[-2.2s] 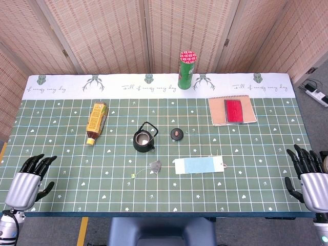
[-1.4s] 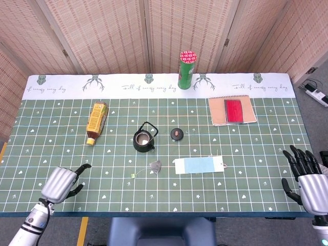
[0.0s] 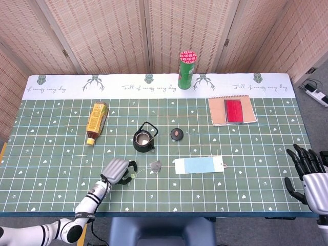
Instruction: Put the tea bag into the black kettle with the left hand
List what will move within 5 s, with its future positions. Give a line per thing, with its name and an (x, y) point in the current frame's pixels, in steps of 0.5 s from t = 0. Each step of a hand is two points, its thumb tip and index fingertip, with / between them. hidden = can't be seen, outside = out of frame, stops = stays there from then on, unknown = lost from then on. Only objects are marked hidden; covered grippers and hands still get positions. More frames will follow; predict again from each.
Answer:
grey tea bag: (155, 166) (155, 166) (155, 166) (155, 166) (155, 166) (155, 166) (154, 166) (150, 166) (145, 160) (152, 147) (154, 136)
left hand: (131, 178)/(136, 170) (131, 178)/(136, 172) (132, 179)/(137, 173) (132, 179)/(135, 174) (128, 177)/(130, 174) (125, 172)/(127, 169) (126, 163)/(127, 161) (130, 156)/(132, 154) (139, 148)/(141, 145) (148, 135)/(150, 132) (148, 123)/(150, 121)
right hand: (286, 178)/(287, 150) (288, 178)/(290, 150) (289, 179)/(291, 151) (289, 179)/(292, 151) (288, 179)/(290, 151) (288, 179)/(289, 151) (288, 180)/(289, 151) (288, 181)/(290, 152) (290, 180)/(293, 151) (292, 178)/(296, 149) (294, 175)/(297, 146)

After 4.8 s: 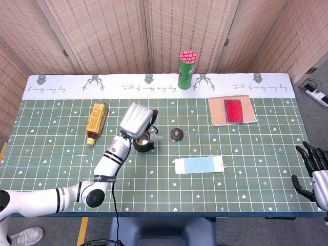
grey tea bag: (155, 138) (149, 135) (144, 137) (143, 138) (143, 138) (143, 138) (143, 138) (143, 138) (143, 139) (143, 139) (146, 141)
left hand: (151, 125)/(153, 122) (144, 122)/(146, 119) (136, 125)/(138, 123) (127, 137)/(129, 135) (119, 153)/(127, 140) (124, 160)/(133, 136) (136, 157)/(144, 138) (136, 156)/(143, 139) (131, 158)/(140, 142) (135, 159)/(145, 143) (141, 154)/(153, 134)

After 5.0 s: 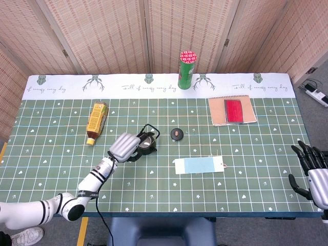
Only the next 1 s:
left hand: (141, 154)/(153, 134) (80, 164)/(83, 138) (46, 184)/(45, 154)

